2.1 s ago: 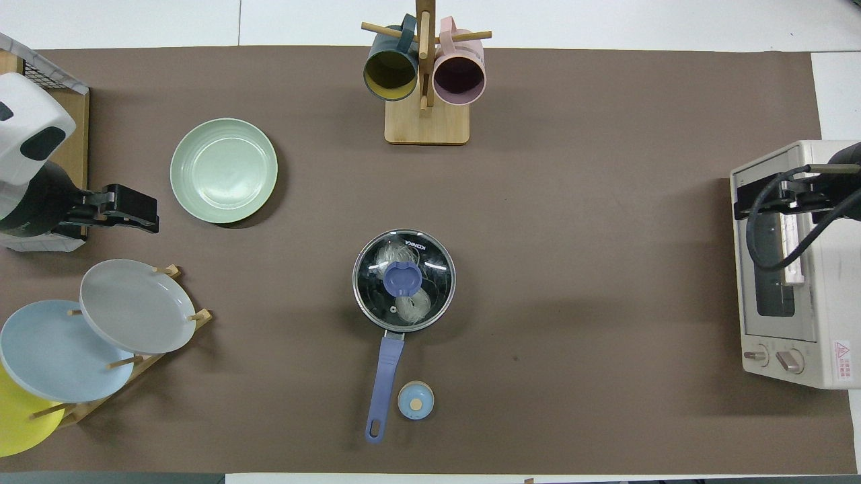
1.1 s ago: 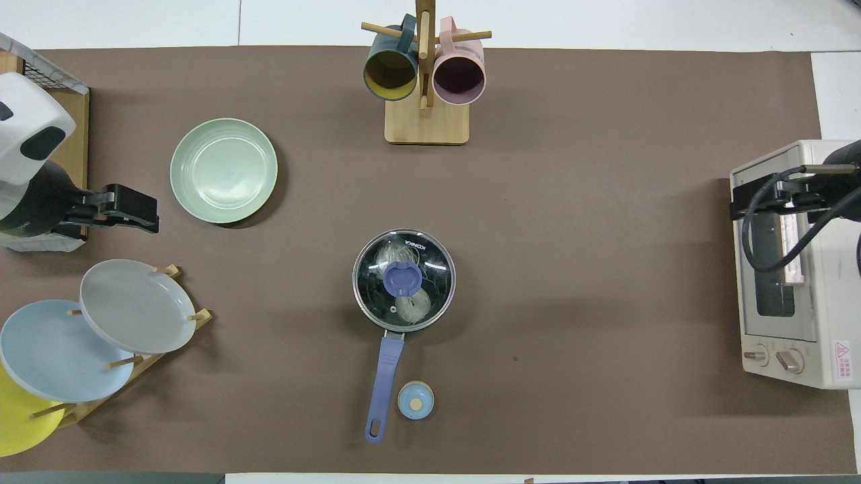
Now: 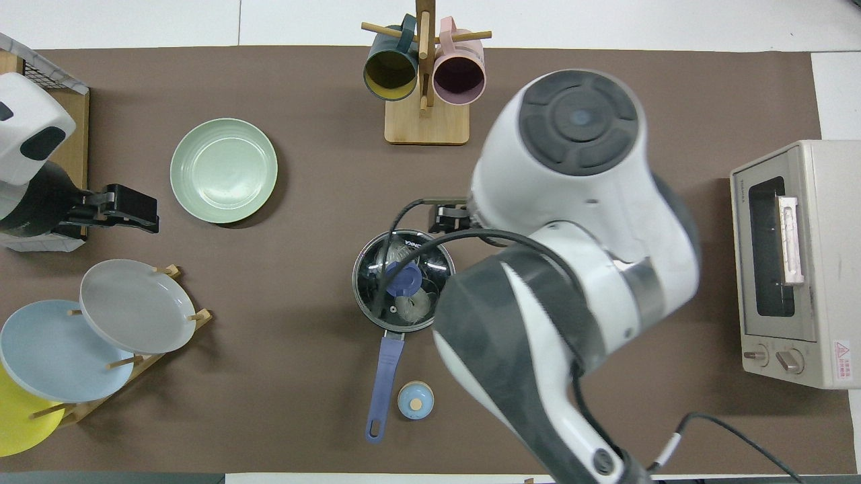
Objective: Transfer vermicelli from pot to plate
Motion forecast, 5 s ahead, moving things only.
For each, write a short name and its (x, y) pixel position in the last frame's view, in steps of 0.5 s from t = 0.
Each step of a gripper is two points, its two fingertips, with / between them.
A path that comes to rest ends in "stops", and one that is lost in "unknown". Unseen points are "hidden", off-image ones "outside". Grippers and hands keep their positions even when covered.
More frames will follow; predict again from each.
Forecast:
glass lid with blue knob: (404, 280) (404, 280) hidden hidden hidden hidden hidden (445, 238) (554, 205) (607, 203) (617, 219)
robot's left gripper: (149, 222)/(75, 229) (149, 222)/(75, 229) (149, 222)/(75, 228) (149, 222)/(74, 228) (149, 221)/(74, 227) (149, 215)/(74, 222) (149, 210)/(74, 217) (159, 206)/(85, 211) (315, 232)/(250, 233) (417, 258)/(366, 258) (421, 276)/(372, 274)
robot's right gripper: (521, 234)/(456, 231) (441, 260)/(380, 254) (433, 269)/(377, 265) (431, 281)/(378, 277) (429, 284)/(382, 280) (423, 283)/(387, 281) (422, 280)/(385, 278) (467, 240)/(428, 239) (584, 193)/(546, 197) (642, 193)/(606, 200) (648, 212)/(614, 219)

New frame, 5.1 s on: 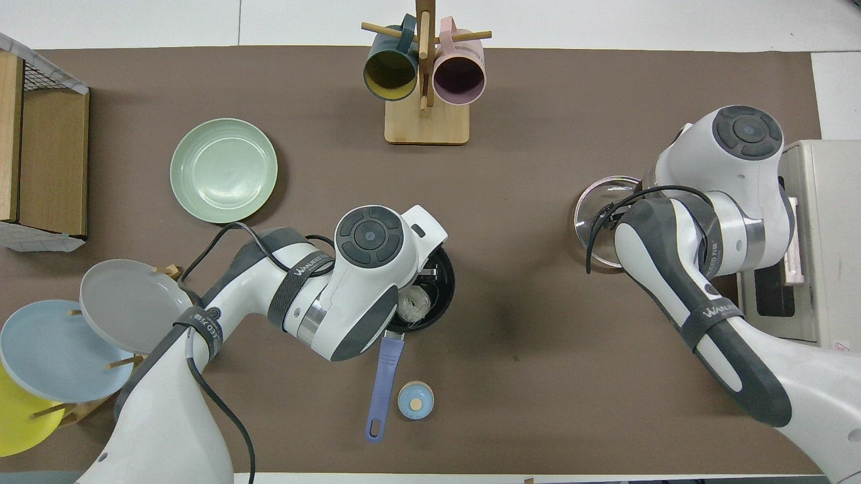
white vermicelli bundle: (404, 282) (404, 282) (397, 280) (341, 252) (209, 180) (217, 164) stops
robot's left gripper: (421, 277)/(372, 276) (416, 276)/(383, 275) (400, 271)/(390, 271) (356, 243)/(346, 244) (200, 168)/(190, 169) (214, 151)/(206, 151) (212, 152)/(205, 151) (220, 156)/(185, 151) (176, 154)/(114, 156) (129, 215)/(54, 217) (152, 229)/(79, 232)
robot's right gripper: (645, 216)/(612, 223) (646, 225)/(609, 233) (683, 204)/(630, 215) (774, 205)/(702, 212) (788, 238)/(714, 242) (790, 221)/(716, 225) (800, 219)/(726, 222) (806, 219)/(731, 220) (820, 219)/(745, 218) stops

